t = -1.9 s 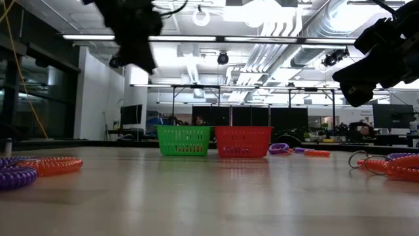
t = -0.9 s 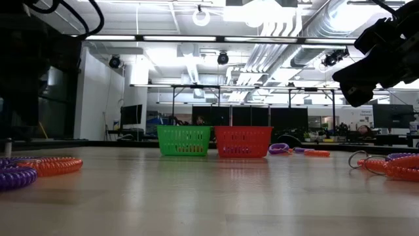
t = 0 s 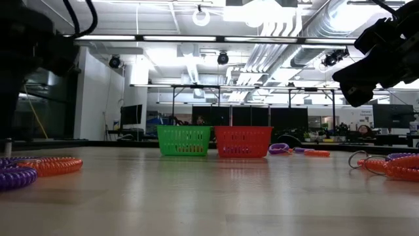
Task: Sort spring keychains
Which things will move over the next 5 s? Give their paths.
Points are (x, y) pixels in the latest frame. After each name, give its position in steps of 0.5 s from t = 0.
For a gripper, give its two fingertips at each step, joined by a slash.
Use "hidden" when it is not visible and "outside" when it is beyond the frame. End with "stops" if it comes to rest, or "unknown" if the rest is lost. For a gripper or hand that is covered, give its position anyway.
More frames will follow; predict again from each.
purple spring keychain: (7, 164) (7, 164) (7, 164) (5, 164) (122, 106) (207, 77) (232, 97) (239, 120) (240, 132) (241, 145) (241, 150)
robot's left gripper: outside/(5, 124) outside outside outside (111, 107)/(112, 107) (205, 70)/(207, 69) (227, 107)/(228, 106) (227, 107)/(234, 104) (206, 98)/(212, 94) (173, 73)/(177, 69) (108, 86)/(114, 81)

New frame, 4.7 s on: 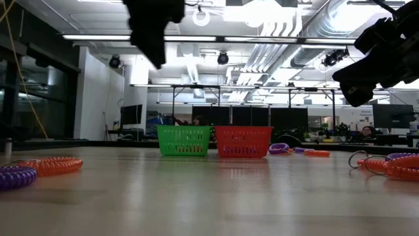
purple spring keychain: (5, 178) (5, 178) (5, 178) (5, 178) (5, 178) (5, 178) (3, 178) (43, 129) (189, 72) (227, 82) (232, 109)
robot's left gripper: (159, 69)/(163, 65) (84, 84)/(90, 75) (14, 119)/(24, 107) outside outside outside outside (39, 132)/(39, 132) (201, 56)/(202, 56) (227, 84)/(228, 84) (235, 93)/(236, 93)

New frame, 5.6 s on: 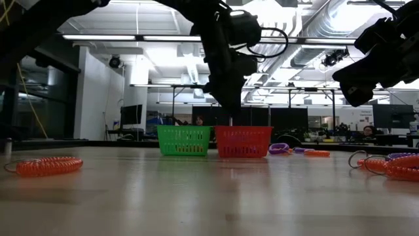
orange spring keychain: (47, 167) (47, 167) (47, 167) (47, 167) (47, 167) (47, 167) (47, 168) (48, 168) (98, 130) (153, 100) (187, 108)
robot's left gripper: (231, 116)/(235, 115) (217, 105)/(225, 104) (190, 85)/(200, 86) (136, 90)/(148, 94) (67, 129)/(81, 137) (31, 159)/(47, 171) (31, 179)/(42, 186) (42, 184)/(43, 185) (87, 132)/(89, 132) (145, 93)/(146, 94) (182, 102)/(183, 102)

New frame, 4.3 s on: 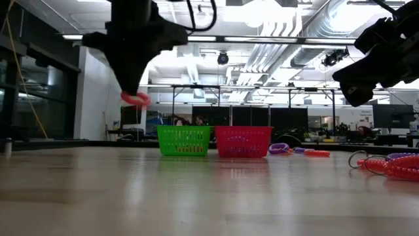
orange spring keychain: (136, 100) (178, 106) (189, 108) (188, 125) (185, 147) stops
robot's left gripper: (128, 94)/(130, 94) (175, 101)/(176, 101) (185, 102)/(186, 102) (176, 107)/(180, 106) (171, 107)/(179, 106) (151, 98)/(158, 98) (64, 109)/(77, 107) outside outside outside outside

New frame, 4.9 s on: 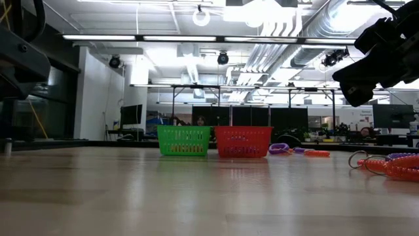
orange spring keychain: hidden (10, 139) (79, 126) (159, 108) (182, 97) (184, 96) (188, 95) (189, 100) (196, 121) (199, 130) (199, 130)
robot's left gripper: outside outside (102, 125)/(104, 124) (170, 111)/(171, 111) (183, 98)/(184, 98) (190, 94)/(190, 93) (192, 95)/(192, 95) (191, 96)/(191, 95) (191, 106)/(193, 104) (193, 105)/(195, 102) (183, 91)/(184, 88)

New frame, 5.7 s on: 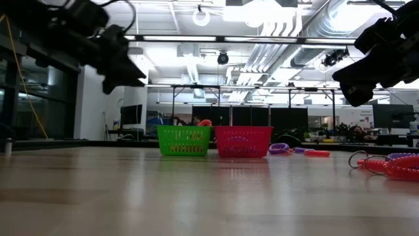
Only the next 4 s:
robot's left gripper: (147, 83)/(148, 77) (124, 77)/(125, 69) (120, 76)/(120, 68) (117, 81)/(118, 74) (115, 78)/(116, 71) (111, 79)/(112, 72) stops
robot's right gripper: (334, 77)/(334, 78) (334, 77)/(333, 78) (334, 77)/(333, 78) (334, 77)/(334, 78) (334, 77)/(334, 78) (328, 78)/(327, 79) (326, 78)/(326, 78) (327, 74)/(326, 75) (321, 73)/(321, 73)

